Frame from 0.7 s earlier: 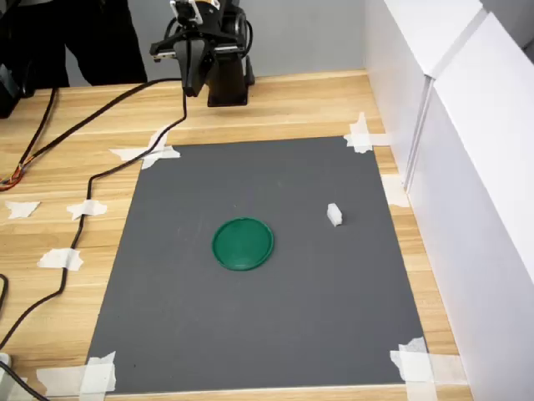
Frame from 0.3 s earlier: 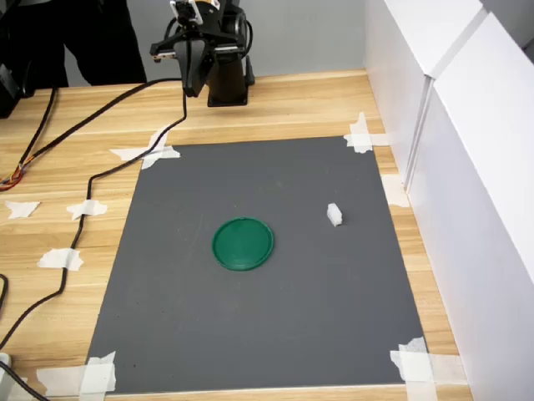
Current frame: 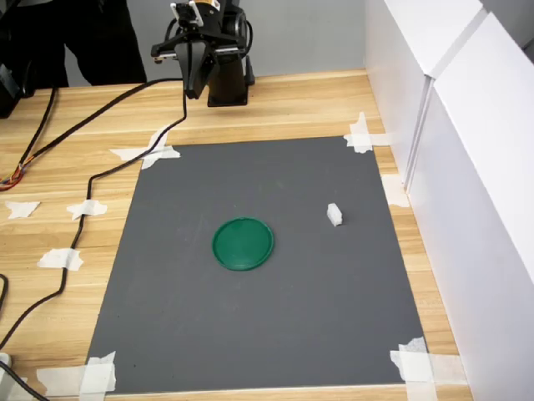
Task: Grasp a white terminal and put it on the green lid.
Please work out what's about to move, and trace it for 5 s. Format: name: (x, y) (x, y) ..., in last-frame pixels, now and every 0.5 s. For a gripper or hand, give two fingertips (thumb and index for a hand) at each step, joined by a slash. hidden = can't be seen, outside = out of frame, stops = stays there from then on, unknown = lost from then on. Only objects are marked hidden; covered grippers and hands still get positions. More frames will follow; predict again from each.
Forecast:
gripper: (195, 97)/(195, 97) (195, 97)/(195, 97) (195, 98)/(195, 98) (201, 88)/(201, 88) (189, 62)/(189, 62) (200, 93)/(199, 93) (222, 113)/(170, 124) (260, 133)/(204, 146) (339, 149)/(290, 170) (359, 187)/(315, 206) (359, 203)/(317, 220)

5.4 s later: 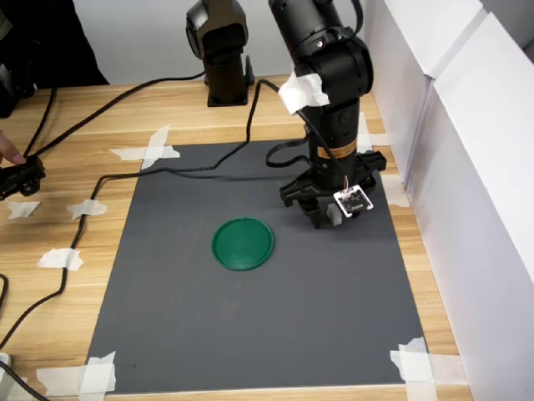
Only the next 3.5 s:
white terminal: (335, 215) (331, 216) (310, 203) (237, 213) (231, 233) stops
human hand: (1, 162)/(23, 162) (1, 168)/(8, 170) outside outside outside outside outside outside
gripper: (355, 206)/(314, 223) (338, 215)/(325, 220) (318, 204)/(311, 207) (228, 213)/(219, 214) (244, 228)/(224, 233) (243, 211)/(205, 220) (154, 113)/(154, 113) (187, 88)/(187, 88)

